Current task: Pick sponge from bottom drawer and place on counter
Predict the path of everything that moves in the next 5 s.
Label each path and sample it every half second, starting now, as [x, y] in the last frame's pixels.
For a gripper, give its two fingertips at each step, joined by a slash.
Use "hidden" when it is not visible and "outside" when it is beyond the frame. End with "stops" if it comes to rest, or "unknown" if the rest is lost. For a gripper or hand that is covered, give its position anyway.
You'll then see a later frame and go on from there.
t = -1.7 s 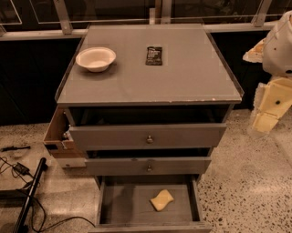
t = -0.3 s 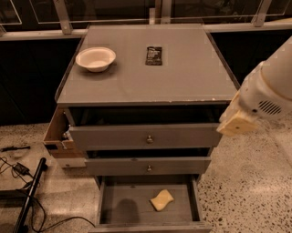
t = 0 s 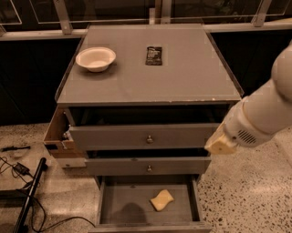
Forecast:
robot gripper: [205, 148]/[208, 142] [202, 147]/[205, 141] [198, 160]/[201, 155] [193, 181]/[196, 176] [188, 192]/[191, 187] [186, 198]/[188, 194] [182, 203]/[184, 199] [177, 204]/[179, 201] [173, 203]/[175, 199] [172, 203]/[174, 200] [170, 204]/[173, 201]

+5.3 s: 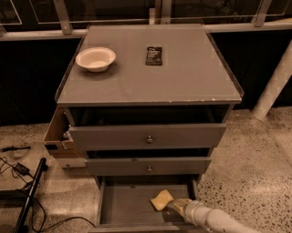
robot gripper: [169, 205]/[172, 201] [167, 206]/[172, 200] [162, 213]/[181, 195] [159, 215]/[183, 194] [156, 215]/[180, 194] [152, 214]/[176, 194] [149, 214]/[172, 193] [147, 214]/[170, 192] [146, 214]/[168, 191] [146, 214]/[167, 191] [145, 214]/[166, 191]

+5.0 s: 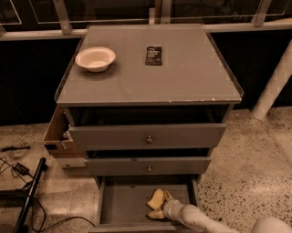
yellow sponge: [157, 200] [157, 200] [156, 200] [156, 201] [157, 202] [163, 202] [167, 203] [168, 201] [172, 196] [176, 188] [181, 176]
robot gripper: [145, 214]/[166, 191] [146, 212]/[164, 191] [147, 210]/[162, 192] [149, 209]/[161, 192] [150, 210]/[162, 193] [157, 212]/[165, 192] [162, 213]/[167, 192] [163, 212]/[168, 189] [167, 207]/[172, 184] [171, 201]/[175, 176] [176, 190]/[179, 162]

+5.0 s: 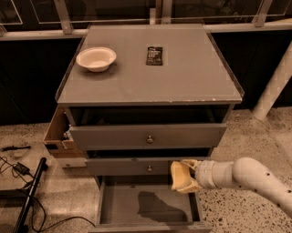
yellow sponge: [181, 176] [184, 172] [191, 159] [195, 149] [197, 142] [198, 120] [188, 97] [178, 87] [179, 83] [181, 77] [182, 68]
robot gripper: [176, 190]/[179, 162] [179, 186]/[182, 158] [186, 174]/[190, 144] [189, 165]/[194, 133] [191, 158]/[196, 125] [192, 137]/[197, 103] [181, 115]/[187, 80] [170, 104]/[177, 69] [172, 99]/[179, 66] [174, 92]/[182, 61] [175, 81]/[183, 54]

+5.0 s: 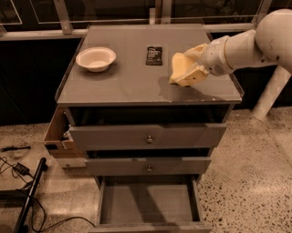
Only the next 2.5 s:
yellow sponge: [182, 68] [176, 70] [173, 71] [170, 73] stops
robot gripper: [175, 81]/[183, 54] [170, 81]/[178, 57] [166, 82]/[175, 59] [164, 83]/[173, 61] stops

